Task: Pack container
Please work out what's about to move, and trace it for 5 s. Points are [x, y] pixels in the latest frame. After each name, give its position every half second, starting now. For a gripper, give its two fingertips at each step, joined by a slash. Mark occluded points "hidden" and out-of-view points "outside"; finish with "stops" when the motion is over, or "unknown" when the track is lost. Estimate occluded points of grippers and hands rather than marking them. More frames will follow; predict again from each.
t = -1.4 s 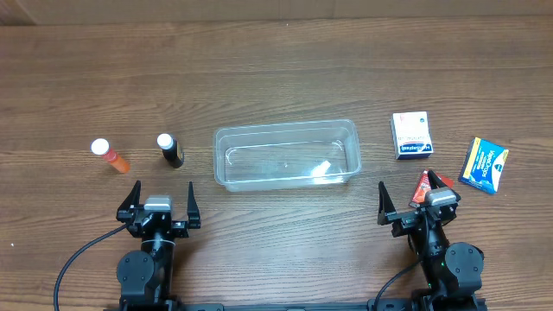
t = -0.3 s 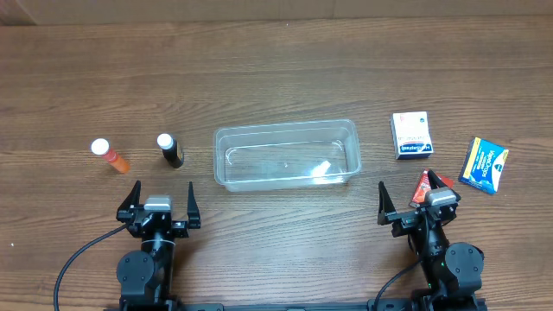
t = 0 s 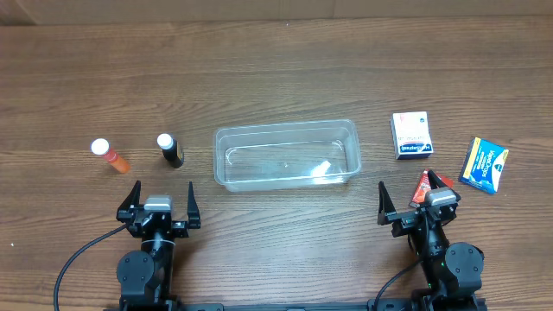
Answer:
dark bottle with white cap: [170, 150] [170, 150] [170, 150] [170, 150] [170, 150] [170, 150] [172, 149] [201, 122] [231, 132] [234, 142] [230, 149]
robot's left gripper: [140, 183]/[190, 184] [140, 183]/[190, 184] [123, 171]/[180, 171] [130, 147]/[185, 146] [136, 147]/[184, 141] [155, 151]/[185, 146] [164, 146]/[174, 144] [181, 122]/[192, 121] [231, 132]/[242, 132] [226, 143]/[235, 142] [226, 144]/[236, 143]
robot's right gripper: [380, 185]/[428, 175] [379, 184]/[427, 172] [394, 163]/[443, 160] [391, 120]/[441, 122] [422, 127]/[472, 138] stops

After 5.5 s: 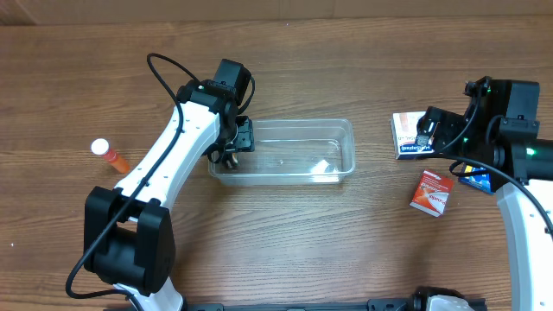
orange tube with white cap: [111, 156] [111, 156] [111, 156] [111, 156] [111, 156] [117, 144] hidden hidden hidden [219, 168] [218, 168]
robot's left gripper: [216, 150]/[245, 147] [210, 145]/[247, 141] [101, 133]/[155, 109] [71, 167]/[115, 137] [102, 162]/[120, 152] [108, 157]/[118, 151] [186, 146]/[197, 145] [208, 158]/[219, 157] [217, 163]/[227, 163] [213, 170]/[236, 168] [209, 167]/[238, 166]

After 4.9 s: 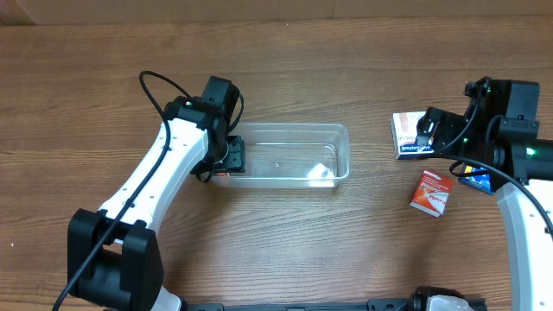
white and navy bandage box: [411, 136] [411, 136] [411, 136] [410, 136] [409, 137] [410, 137] [414, 136] [418, 129] [353, 134] [317, 142] [322, 150]
robot's left gripper: [210, 169]/[238, 168] [189, 120]/[237, 118] [88, 115]/[144, 90] [94, 114]/[148, 90] stops
robot's right gripper: [420, 128]/[469, 140] [420, 130]/[469, 142] [413, 103]/[461, 104] [390, 133]/[429, 134] [395, 136]/[422, 137] [391, 136]/[426, 138] [396, 139]/[423, 139] [404, 128]/[432, 130] [322, 129]/[353, 123] [297, 148]/[326, 145] [309, 150]/[339, 149]

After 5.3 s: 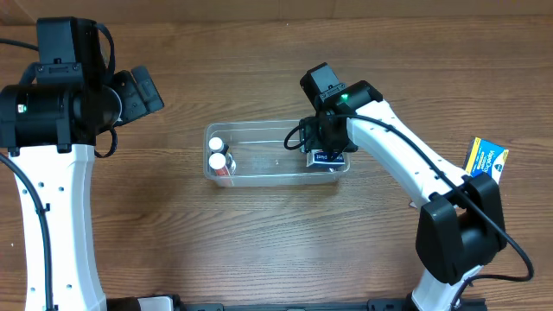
blue and yellow box: [484, 165] [484, 165] [484, 165] [484, 165] [484, 165] [482, 165] [479, 165] [471, 125] [371, 102] [286, 132] [285, 143]
robot's right gripper: [308, 149]/[337, 148] [302, 153]/[342, 150] [431, 63]/[487, 83] [490, 136]/[535, 161] [472, 147]/[513, 170] [476, 148]/[520, 167] [468, 157]/[501, 172] [471, 122]/[503, 137] [327, 108]/[359, 103] [269, 138]/[297, 136] [270, 144]/[298, 143]

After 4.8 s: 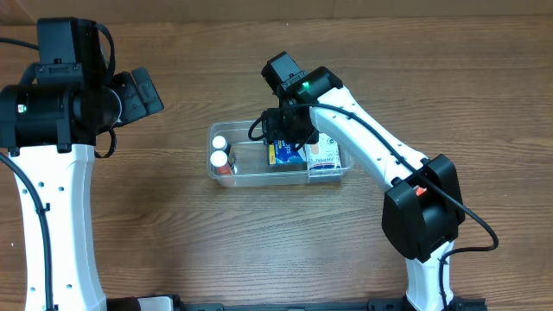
blue and yellow box: [285, 143] [286, 144] [292, 150] [287, 154] stops
red medicine box: [431, 193] [431, 193] [431, 193] [431, 193] [431, 193] [431, 193] [431, 193] [431, 193] [431, 193] [433, 177] [354, 131]
robot's right gripper: [270, 144]/[297, 142] [271, 146]/[298, 144] [278, 152]/[305, 151] [270, 151]/[311, 150] [301, 127]/[344, 129] [434, 128]/[482, 153] [421, 169]/[463, 192] [422, 176]/[464, 196] [411, 191]/[448, 209] [417, 186]/[442, 199] [343, 126]/[370, 126]

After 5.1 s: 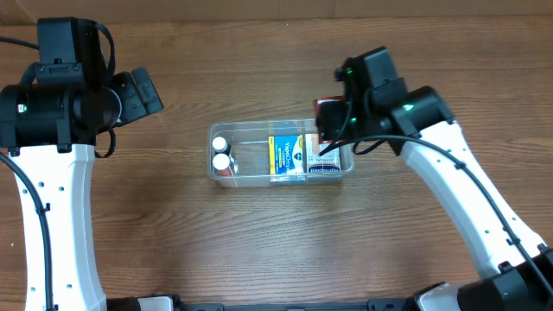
red medicine box: [334, 121] [326, 147] [322, 151] stops
robot's left gripper: [92, 115]/[148, 94] [92, 116]/[148, 95] [93, 116]/[150, 96] [130, 110]/[181, 103] [136, 118]/[188, 116] [134, 201]/[190, 205] [136, 216]/[191, 218] stops
robot's right gripper: [321, 127]/[348, 125] [311, 155]/[336, 153] [305, 136]/[346, 133] [365, 75]/[411, 83] [396, 94]/[448, 106] [408, 179]/[460, 193] [407, 180]/[459, 193] [406, 183]/[459, 190] [378, 184]/[429, 168] [378, 184]/[427, 171] [386, 180]/[436, 172]

